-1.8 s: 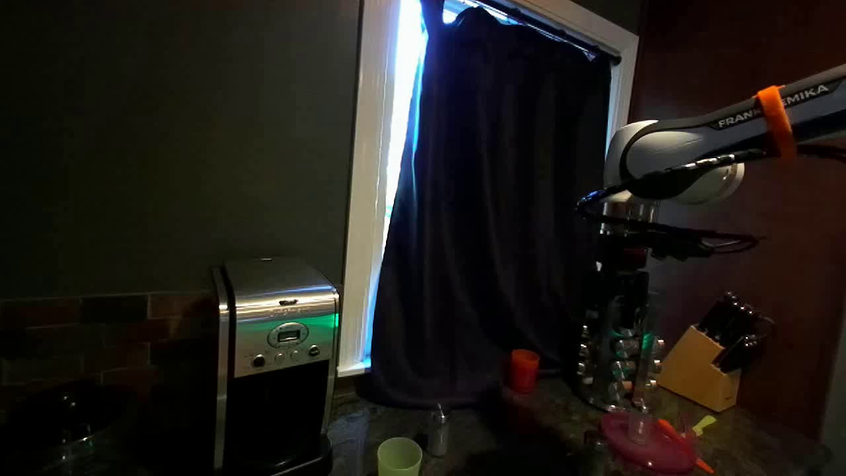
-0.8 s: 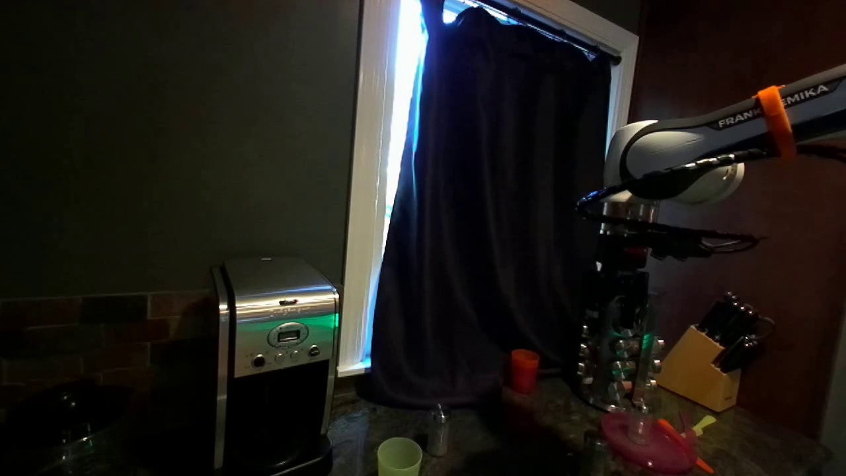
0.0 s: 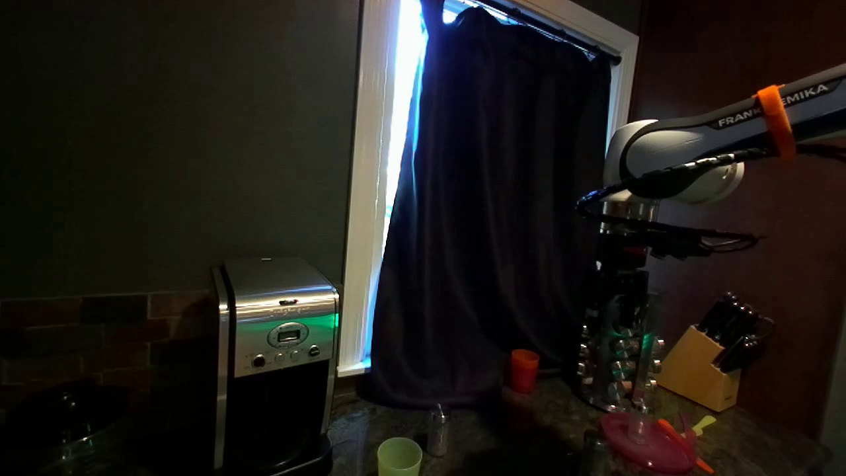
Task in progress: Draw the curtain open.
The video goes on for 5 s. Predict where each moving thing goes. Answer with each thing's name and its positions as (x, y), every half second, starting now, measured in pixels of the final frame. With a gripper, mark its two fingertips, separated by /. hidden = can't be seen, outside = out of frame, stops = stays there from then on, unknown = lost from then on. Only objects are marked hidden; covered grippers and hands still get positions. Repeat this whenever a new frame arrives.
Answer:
black robot gripper: (592, 332)/(634, 336) (558, 244)/(595, 249) (523, 156)/(555, 163) (497, 84)/(529, 97) (490, 71)/(523, 85) (480, 71)/(512, 86) (468, 71)/(497, 88) (441, 79)/(470, 96) (420, 86)/(447, 104) (420, 90)/(440, 104) (432, 86)/(444, 95)

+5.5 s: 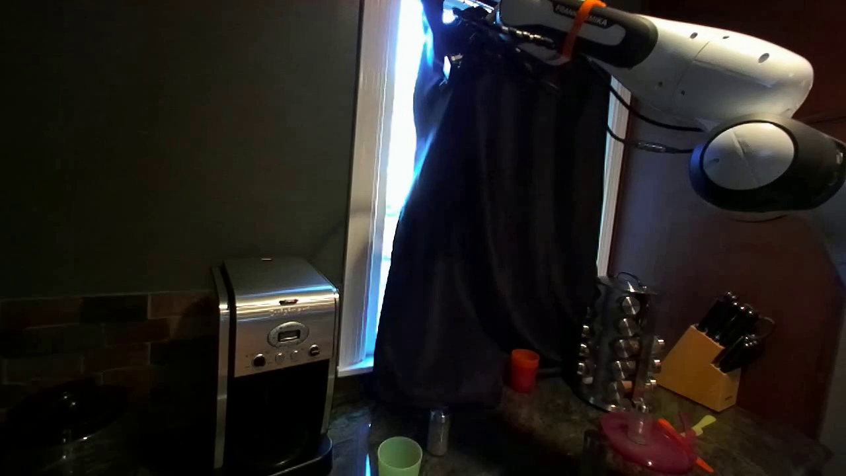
dark curtain: (496, 221) (518, 221) (541, 221) (551, 223) (560, 226) (567, 229) (567, 233) (575, 235) (586, 233) (592, 230) (585, 232)
black robot gripper: (446, 79)/(452, 83) (488, 74)/(494, 78) (531, 69)/(537, 73) (546, 72)/(551, 76) (560, 75)/(565, 79) (569, 78)/(574, 82) (570, 85)/(575, 89) (582, 94)/(587, 98) (593, 99)/(599, 103) (599, 104)/(607, 109) (592, 103)/(614, 112)

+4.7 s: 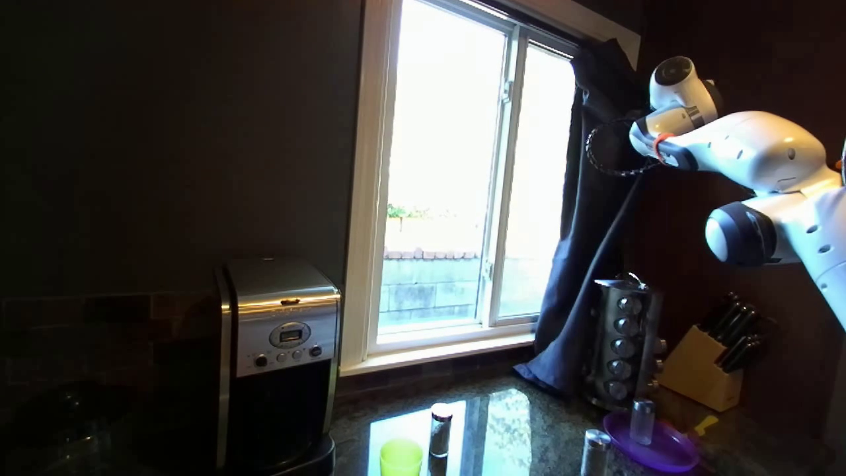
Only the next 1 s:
black robot gripper: (601, 107)/(613, 112) (584, 99)/(613, 111) (566, 79)/(595, 93)

